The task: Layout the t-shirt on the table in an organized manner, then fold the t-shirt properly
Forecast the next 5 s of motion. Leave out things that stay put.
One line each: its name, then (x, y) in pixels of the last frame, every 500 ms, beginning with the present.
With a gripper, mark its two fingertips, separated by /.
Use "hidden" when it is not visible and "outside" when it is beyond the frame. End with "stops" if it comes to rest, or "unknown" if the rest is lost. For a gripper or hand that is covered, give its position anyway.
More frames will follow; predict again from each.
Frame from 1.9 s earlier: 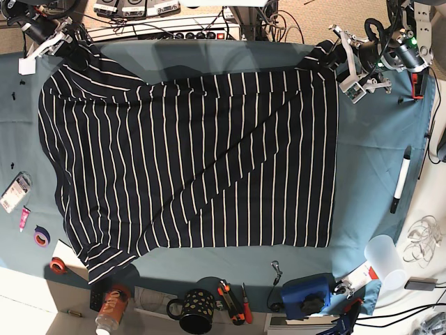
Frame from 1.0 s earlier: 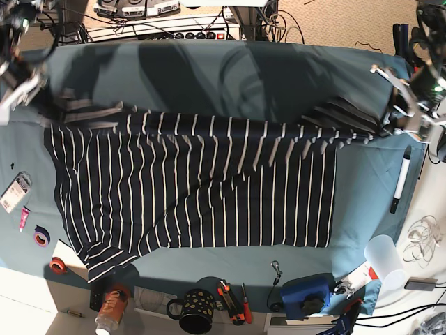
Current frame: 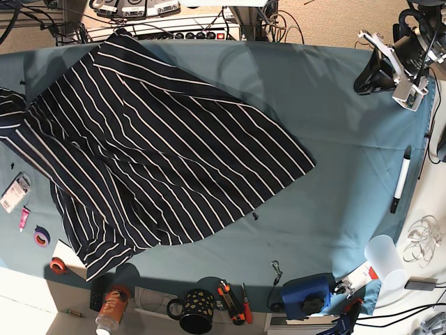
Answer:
black white-striped t-shirt: (145, 150) (145, 150) (145, 150) (147, 150) (159, 153) (179, 163) (189, 166) stops
robot's left gripper: (358, 94)/(357, 93) (315, 122)/(307, 113) (278, 122)/(275, 111) (265, 140)/(263, 129) (299, 161)/(299, 160) (344, 218)/(343, 217) (363, 233)/(352, 219) (357, 228)/(343, 215) (295, 125)/(285, 107) (266, 101)/(264, 80) (247, 102)/(238, 82)
robot's right gripper: outside outside outside outside (58, 112)/(57, 112) (157, 81)/(157, 82) (190, 67)/(190, 68) (170, 77)/(169, 77) (154, 83)/(153, 84) stops

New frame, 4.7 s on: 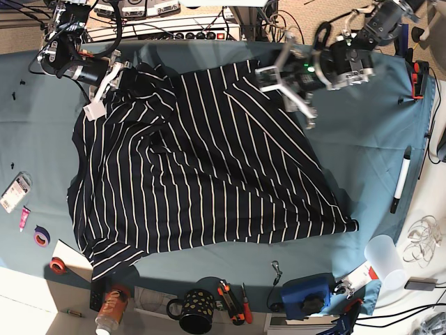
black white-striped t-shirt: (191, 167) (191, 167) (191, 167) (192, 167) (195, 167) (196, 163) (195, 163) (196, 162) (201, 159) (207, 154) (207, 154)
robot's left gripper: (260, 104)/(254, 83) (244, 102)/(236, 81) (247, 103)/(238, 85) (250, 93)/(243, 80) (291, 111)/(290, 110) (323, 95)/(322, 95) (356, 102)/(350, 102) (369, 124)/(363, 125) (365, 98)/(359, 97) (385, 95)/(363, 91) (360, 80)/(347, 61)
robot's right gripper: (154, 84)/(153, 84) (154, 84)/(153, 84) (154, 84)/(153, 84) (154, 84)/(153, 84) (144, 87)/(143, 88) (84, 96)/(83, 96) (56, 104)/(55, 104) stops

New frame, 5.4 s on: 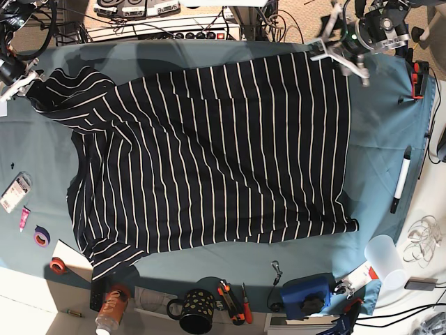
robot's left gripper: (323, 65)/(315, 43) (329, 72)/(321, 52) (339, 72)/(335, 64) (326, 88)/(322, 66) (325, 75)/(322, 55) (331, 78)/(327, 59) (333, 59)/(333, 56) (358, 45)/(356, 37) (348, 61)/(340, 40) (337, 64)/(328, 43) (340, 72)/(336, 63)

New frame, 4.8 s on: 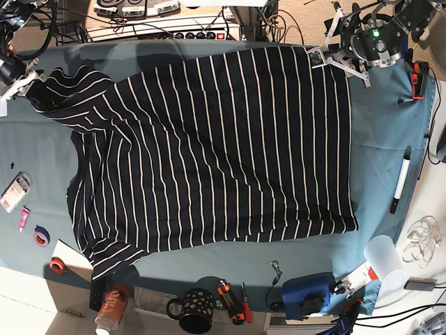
black white-striped t-shirt: (210, 150) (197, 175) (202, 165) (203, 169) (205, 172) (205, 173) (204, 163) (205, 172) (205, 180) (205, 184) (206, 186)
robot's left gripper: (339, 70)/(329, 50) (343, 100)/(343, 98) (349, 106)/(348, 105) (380, 130)/(378, 129) (400, 122)/(398, 121) (395, 104)/(394, 103) (383, 90)/(382, 89) (390, 128)/(388, 127) (377, 150)/(375, 149) (363, 169)/(361, 169) (360, 178)/(358, 177)
robot's right gripper: (55, 102)/(55, 102) (55, 103)/(55, 103) (55, 102)/(55, 102) (46, 123)/(45, 123) (80, 141)/(79, 141) (39, 122)/(38, 122) (30, 109)/(29, 109) (59, 113)/(58, 113) (66, 139)/(65, 139) (62, 155)/(60, 156) (81, 174)/(80, 174)

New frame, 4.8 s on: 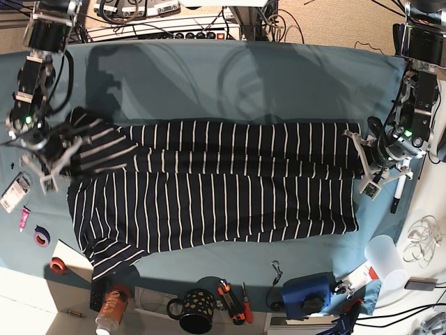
robot's left gripper: (360, 175)/(359, 175) (356, 186)/(354, 185) (360, 192)/(358, 191) (368, 187)/(353, 180) (380, 199)/(363, 193) (424, 169)/(409, 167) (423, 168)/(408, 165) (422, 168)/(407, 165) (407, 152)/(393, 149) (371, 149)/(355, 148) (355, 147)/(342, 148)
robot's right gripper: (74, 166)/(73, 166) (88, 191)/(87, 191) (93, 195)/(92, 195) (99, 195)/(87, 196) (67, 205)/(57, 203) (50, 122)/(41, 120) (90, 124)/(82, 121) (94, 134)/(87, 130) (78, 137)/(76, 137) (80, 132)/(79, 131) (76, 131)/(75, 130)

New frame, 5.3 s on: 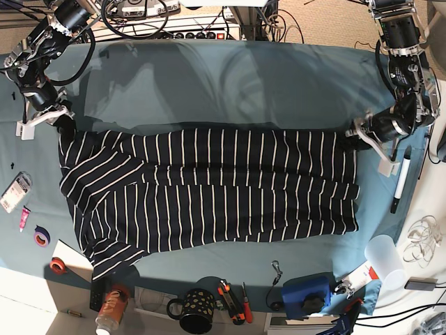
black white-striped t-shirt: (202, 188) (203, 185) (213, 174) (214, 167) (212, 149) (212, 145) (213, 142) stops
robot's left gripper: (347, 150)/(343, 150) (358, 142)/(357, 142) (368, 118)/(367, 118) (365, 104)/(364, 104) (375, 93)/(374, 93) (377, 85)/(376, 85) (381, 85)/(372, 84) (416, 104)/(410, 104) (424, 114)/(417, 114) (436, 115)/(428, 114) (420, 122)/(413, 120)
robot's right gripper: (77, 130)/(75, 130) (62, 114)/(61, 113) (64, 106)/(63, 105) (64, 84)/(63, 84) (41, 88)/(40, 88) (42, 80)/(41, 80) (43, 85)/(37, 82) (24, 103)/(23, 102) (67, 95)/(64, 95) (90, 96)/(87, 97) (85, 125)/(85, 125)

